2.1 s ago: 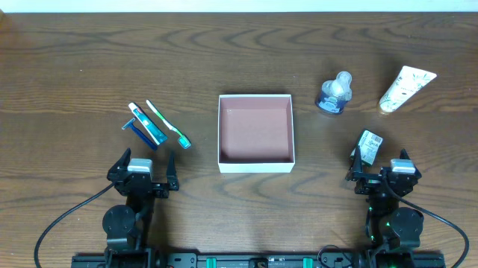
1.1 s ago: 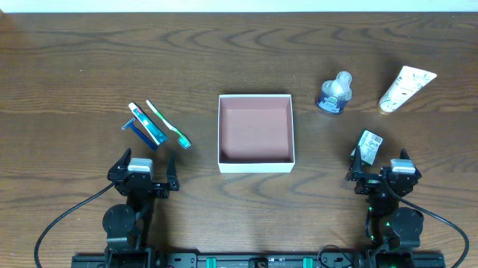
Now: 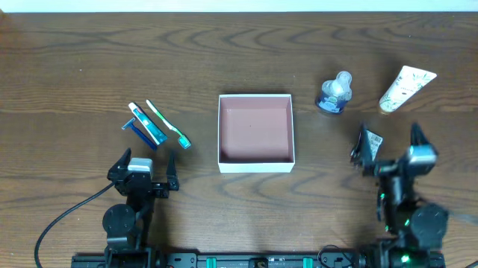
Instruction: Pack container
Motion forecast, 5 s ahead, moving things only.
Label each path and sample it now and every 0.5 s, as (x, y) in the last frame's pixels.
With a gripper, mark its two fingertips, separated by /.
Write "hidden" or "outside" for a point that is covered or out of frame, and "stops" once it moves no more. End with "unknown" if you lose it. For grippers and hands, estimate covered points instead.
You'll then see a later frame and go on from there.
white lotion tube: (406, 88) (406, 88) (406, 88) (406, 88) (405, 88) (402, 86) (400, 84) (423, 72) (427, 48) (337, 48) (257, 72)
robot's right gripper: (363, 126)/(411, 123) (325, 55)/(361, 42) (317, 70)/(348, 62) (391, 52)/(435, 57) (410, 68)/(449, 68) (402, 76)/(423, 75) (411, 74)/(415, 74) (420, 73)/(420, 73) outside (334, 31)/(334, 31) (252, 66)/(252, 66)

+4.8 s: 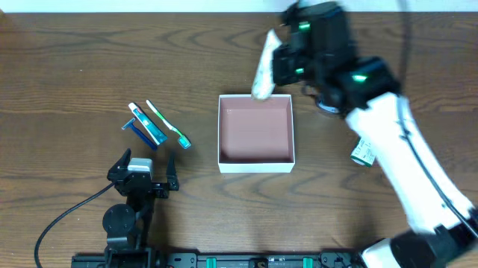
white lotion tube: (267, 65) (243, 82) (227, 93) stops
blue soap pump bottle: (335, 94) (335, 94) (335, 94) (335, 94) (335, 94) (335, 94) (335, 94) (335, 94) (333, 95) (334, 99) (319, 91)
robot's right gripper: (272, 56)/(272, 56) (235, 75)/(235, 75) (224, 81)/(224, 81) (226, 81)/(226, 81) (220, 83)/(233, 82) (217, 62)/(261, 57) (336, 45)/(379, 53) (320, 74)/(352, 74) (327, 83)/(344, 82) (334, 81)/(340, 81) (338, 45)/(345, 45)

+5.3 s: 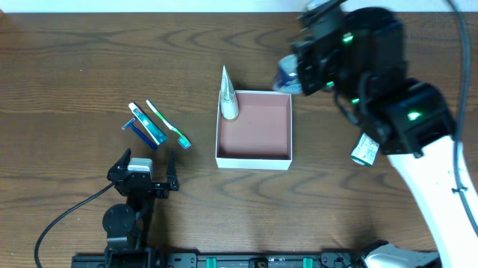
blue soap pump bottle: (293, 72) (269, 89) (260, 95) (256, 99) (255, 101) (254, 102) (254, 100) stops
white box with pink interior: (254, 130) (254, 130) (254, 130) (254, 129) (255, 129) (256, 128) (259, 126) stops
robot's right gripper: (290, 45)/(297, 42) (261, 72)/(267, 69) (252, 72)/(258, 70) (249, 75)/(254, 72) (248, 78)/(254, 76) (245, 79)/(256, 75) (246, 75)/(253, 73) (241, 73)/(247, 70) (237, 78)/(252, 70) (234, 71)/(255, 60) (274, 90)/(284, 87)

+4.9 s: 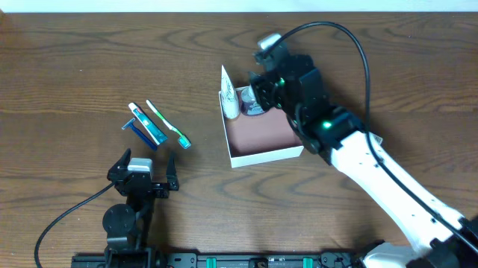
robot's right gripper: (253, 75)/(274, 65) (287, 112)/(287, 112) (294, 140)/(294, 140) (294, 145)/(294, 145) (288, 150)/(288, 150) (288, 147)/(288, 147) (291, 147)/(291, 147) (293, 146)/(293, 146) (295, 150)/(295, 150) (294, 151)/(294, 151) (291, 150)/(294, 149)

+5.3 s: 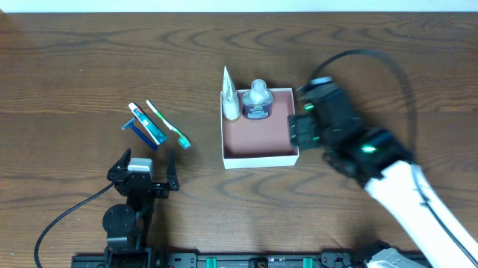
green and white soap packet: hidden (367, 147) (367, 147) (367, 147) (365, 140) (360, 54) (309, 69) (291, 88) (287, 98) (281, 101) (263, 134)
robot's right gripper: (290, 123)/(319, 118) (362, 123)/(396, 142) (355, 141)/(383, 161) (357, 140)/(380, 156) (361, 137)/(375, 146) (352, 32)/(372, 32) (289, 67)/(306, 65) (277, 90)/(292, 90) (277, 94)/(292, 94) (269, 95)/(285, 95) (265, 94)/(289, 96)

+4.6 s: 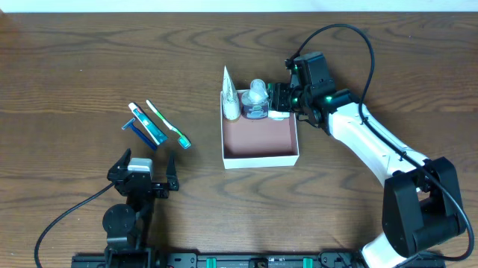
green and white soap packet: (279, 102) (259, 141) (249, 140) stops
robot's left gripper: (131, 150)/(171, 155) (131, 150)/(171, 155) (131, 150)/(171, 155) (131, 150)/(171, 155) (133, 151)/(173, 156) (108, 119)/(155, 120) (130, 111)/(166, 103) (139, 123)/(167, 111) (143, 126)/(164, 115) stops
robot's right gripper: (267, 95)/(287, 96) (265, 94)/(289, 96) (308, 86)/(341, 91) (404, 89)/(437, 114) (397, 95)/(427, 119) stops

